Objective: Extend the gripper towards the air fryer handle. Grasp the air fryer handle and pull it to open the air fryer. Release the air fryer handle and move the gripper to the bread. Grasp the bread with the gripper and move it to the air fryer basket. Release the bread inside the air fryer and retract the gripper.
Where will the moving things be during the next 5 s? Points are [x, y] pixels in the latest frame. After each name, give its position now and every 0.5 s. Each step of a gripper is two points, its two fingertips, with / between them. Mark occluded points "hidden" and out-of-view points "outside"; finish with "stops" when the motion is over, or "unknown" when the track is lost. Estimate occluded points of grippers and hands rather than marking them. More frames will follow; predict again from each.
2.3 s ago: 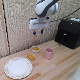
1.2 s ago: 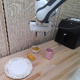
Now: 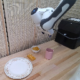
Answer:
gripper: [49, 36]/[44, 34] [53, 34]/[47, 32] [56, 36]/[51, 34] [59, 35]/[54, 33] [61, 32]/[55, 31] [64, 33]/[58, 32] [67, 35]/[61, 34] [67, 38]/[62, 36] [66, 38]/[64, 37] [66, 38]/[64, 37] [65, 39]/[62, 38]

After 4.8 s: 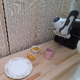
black air fryer basket: [69, 38] [67, 38] [66, 39] [65, 40] [64, 41] [62, 42] stops
gripper: [66, 39]/[63, 38] [63, 40]/[61, 39] [62, 40]/[59, 40] [60, 42]/[57, 40] [59, 43]/[57, 42] [57, 44]/[54, 43] [58, 45]/[54, 44] [60, 41]/[55, 39] [58, 35]/[52, 33] [55, 34]/[48, 33] [50, 34]/[43, 34]

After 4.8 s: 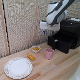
golden bread loaf: [31, 57] [31, 57] [31, 57] [31, 57] [31, 57] [31, 57] [32, 57] [32, 57] [31, 55] [30, 46] [33, 38]
gripper: [52, 34]/[45, 33] [46, 35]/[39, 35] [41, 40]/[33, 40] [37, 46]/[30, 47] [38, 49]/[32, 52] [37, 54]/[30, 55] [35, 56]/[29, 58] [34, 56]/[30, 57] [33, 54]/[29, 55] [32, 44]/[27, 45] [34, 37]/[30, 37]

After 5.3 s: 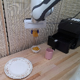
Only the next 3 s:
golden bread loaf: [35, 34] [44, 28] [50, 28] [57, 28] [60, 30] [60, 33] [61, 37]
gripper: [38, 32]/[33, 33] [46, 28]/[41, 28] [52, 28]/[47, 28] [59, 28]/[54, 27] [65, 29]/[60, 29] [66, 32]/[61, 32] [65, 37]/[61, 36]

